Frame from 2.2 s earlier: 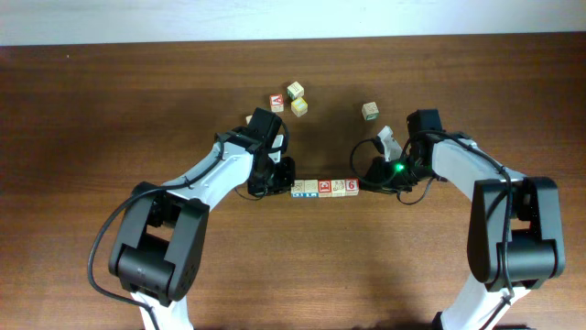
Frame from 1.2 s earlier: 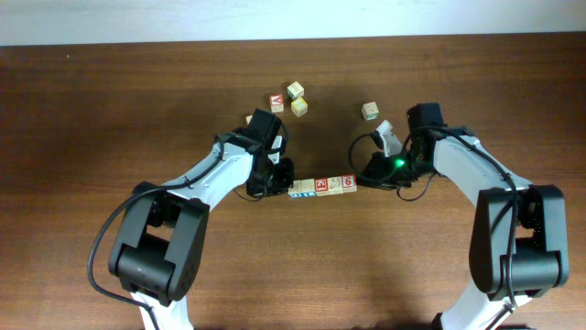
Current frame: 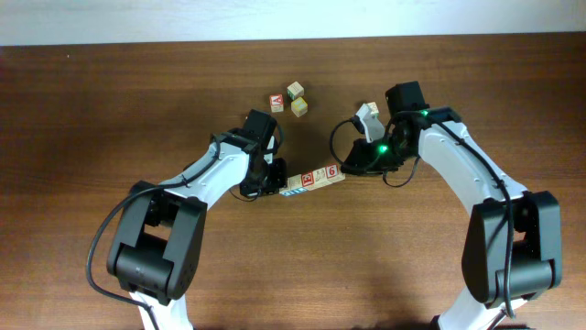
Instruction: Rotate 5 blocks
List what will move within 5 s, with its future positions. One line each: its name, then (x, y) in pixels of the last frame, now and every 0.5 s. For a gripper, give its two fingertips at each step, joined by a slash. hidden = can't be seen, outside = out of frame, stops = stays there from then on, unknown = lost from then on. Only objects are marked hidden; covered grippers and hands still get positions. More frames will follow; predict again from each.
wooden block with blue side: (297, 184) (294, 184) (293, 183) (292, 183) (290, 182) (289, 183) (288, 183) stops
red letter E block: (309, 181) (305, 180) (302, 179) (300, 179) (296, 178) (294, 178) (293, 179) (291, 179) (287, 179) stops
pale wooden picture block: (321, 177) (317, 176) (313, 175) (309, 174) (304, 173) (302, 174) (299, 174) (296, 174) (290, 174) stops
red number 6 block: (335, 173) (330, 172) (325, 170) (320, 169) (312, 168) (309, 168) (305, 169) (301, 170) (294, 170) stops
robot's right gripper: (341, 170)/(341, 170) (336, 168)/(337, 168) (330, 167)/(330, 167) (326, 166)/(326, 166) (313, 164)/(313, 164) (308, 166)/(308, 166) (307, 165)/(307, 165) (306, 165)/(306, 165) (297, 166)/(297, 166) (294, 164)/(294, 164) (293, 164)/(293, 164)

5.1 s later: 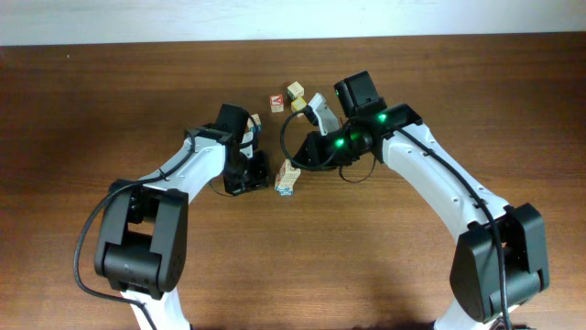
wooden block with blue side: (285, 187) (285, 187) (285, 187) (285, 187) (286, 187) (289, 187) (292, 187) (296, 187) stops
wooden block with blue side: (284, 182) (284, 182) (284, 182) (284, 182) (285, 182) (288, 183) (290, 183) (294, 183) stops
robot's left gripper: (267, 184)/(267, 184) (267, 179)/(267, 179) (268, 182)/(268, 182) (272, 184)/(272, 184) (273, 184)/(273, 184) (277, 185)/(277, 185) (279, 183)/(279, 183) (285, 184)/(285, 184) (280, 180)/(280, 180) (270, 178)/(270, 178) (272, 178)/(272, 178)

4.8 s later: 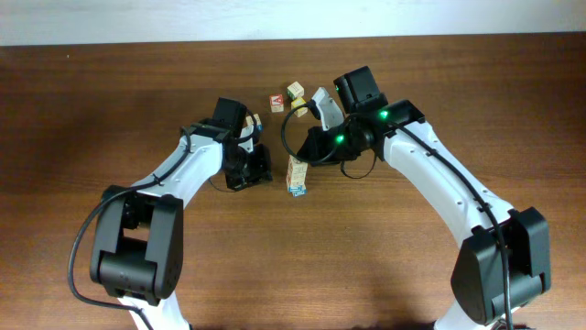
robot's left gripper: (270, 178)/(270, 178) (275, 180)/(275, 180) (267, 179)/(270, 178) (268, 176)/(268, 176) (261, 172)/(261, 172) (282, 189)/(282, 189) (285, 188)/(285, 188) (292, 185)/(292, 185) (293, 184)/(293, 184) (294, 184)/(294, 184) (273, 180)/(273, 180)
robot's right gripper: (299, 158)/(300, 158) (300, 159)/(300, 159) (300, 159)/(300, 159) (300, 161)/(300, 161) (300, 160)/(300, 160) (300, 161)/(300, 160) (300, 161)/(300, 161) (300, 161)/(300, 161) (303, 159)/(304, 159) (308, 151)/(308, 151) (320, 135)/(321, 135)

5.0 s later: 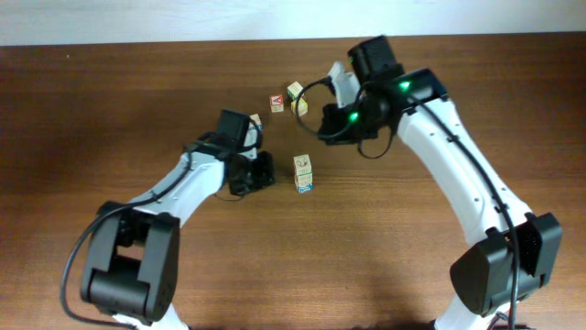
robot's left gripper: (273, 180)/(273, 180) (186, 131)/(209, 124) (168, 146)/(216, 130) (168, 146)/(216, 130) (168, 146)/(216, 131) (167, 146)/(215, 131) (167, 146)/(215, 131) (167, 146)/(215, 131) (149, 141)/(200, 131) (140, 175)/(193, 182) (146, 203)/(197, 210)
robot's right gripper: (320, 135)/(321, 135) (399, 93)/(429, 92) (442, 125)/(508, 116) (485, 159)/(563, 148) (499, 114)/(578, 112) (430, 188)/(484, 184) (414, 202)/(463, 196) stops

